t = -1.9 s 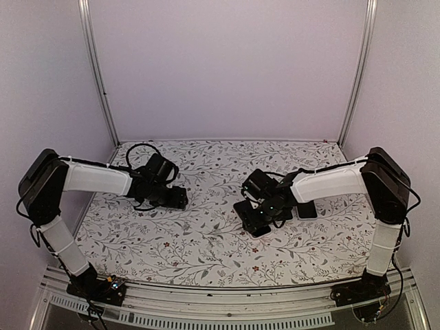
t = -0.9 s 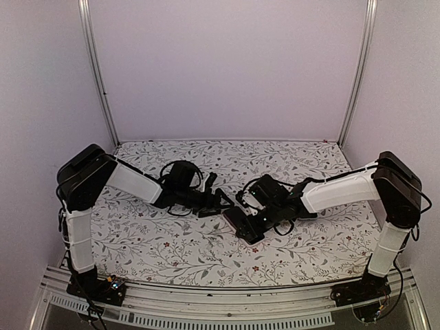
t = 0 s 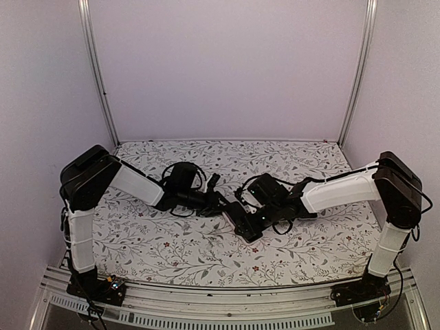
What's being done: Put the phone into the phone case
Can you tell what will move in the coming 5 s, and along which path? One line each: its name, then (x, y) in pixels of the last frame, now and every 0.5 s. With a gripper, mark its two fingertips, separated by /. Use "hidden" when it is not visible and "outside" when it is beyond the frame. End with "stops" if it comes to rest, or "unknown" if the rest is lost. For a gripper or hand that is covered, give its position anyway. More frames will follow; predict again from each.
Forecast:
black phone in pink case: (243, 222) (245, 221) (247, 226) (250, 230) (252, 230) (252, 231) (252, 233) stops
robot's left gripper: (229, 211)/(233, 208) (232, 207)/(234, 206) (240, 210)/(242, 213) (247, 217)/(249, 222) (250, 216)/(252, 221) (251, 216)/(252, 221) (242, 223)/(244, 235) (242, 221)/(243, 229) (245, 223)/(246, 227) (249, 223)/(250, 228) (245, 218)/(248, 233)
robot's right gripper: (236, 230)/(253, 221) (233, 226)/(254, 216) (256, 211)/(266, 192) (258, 219)/(259, 205) (259, 222)/(259, 215) (259, 221)/(259, 217) (257, 222)/(258, 220) (258, 223)/(258, 221) (258, 226)/(258, 220) (255, 227)/(255, 217) (253, 224)/(253, 221)

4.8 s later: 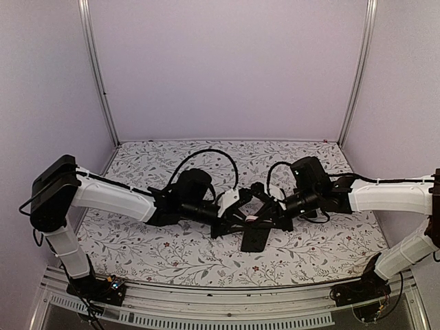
black phone in pink case: (256, 234) (253, 229) (253, 218) (256, 210) (258, 206) (253, 197) (247, 185) (245, 176) (244, 175) (243, 175) (243, 182)
robot's left gripper: (249, 222)/(249, 227) (241, 215)/(243, 234) (248, 215)/(249, 217) (244, 204)/(246, 214) (245, 212)/(245, 215) (247, 213)/(247, 216) (240, 197)/(241, 200) (240, 195)/(240, 198) (239, 191)/(239, 194) (238, 193)/(239, 196) (237, 195)/(238, 198)
robot's right gripper: (253, 223)/(253, 220) (255, 222)/(254, 219) (256, 204)/(255, 200) (260, 198)/(259, 195) (263, 193)/(262, 190) (264, 195)/(260, 179) (257, 203)/(253, 181) (254, 201)/(249, 181) (243, 203)/(243, 201) (252, 209)/(249, 184) (251, 182)/(251, 180)

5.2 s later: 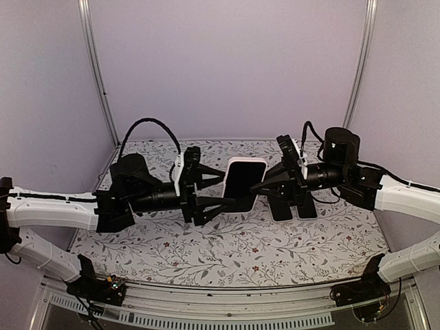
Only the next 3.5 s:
black phone in pink case: (243, 185) (243, 187) (248, 182) (247, 203) (249, 206) stops
robot's left gripper: (229, 176)/(234, 202) (236, 169)/(236, 170) (197, 151)/(221, 167) (182, 168)/(207, 176) (181, 171)/(206, 178) (180, 172)/(205, 178) (151, 165)/(177, 169) (114, 172)/(140, 170)
robot's right gripper: (251, 188)/(251, 185) (251, 191)/(250, 188) (254, 182)/(255, 181) (255, 202)/(256, 202) (257, 205)/(261, 207) (257, 197)/(266, 201) (288, 154)/(305, 158) (320, 171)/(341, 177)

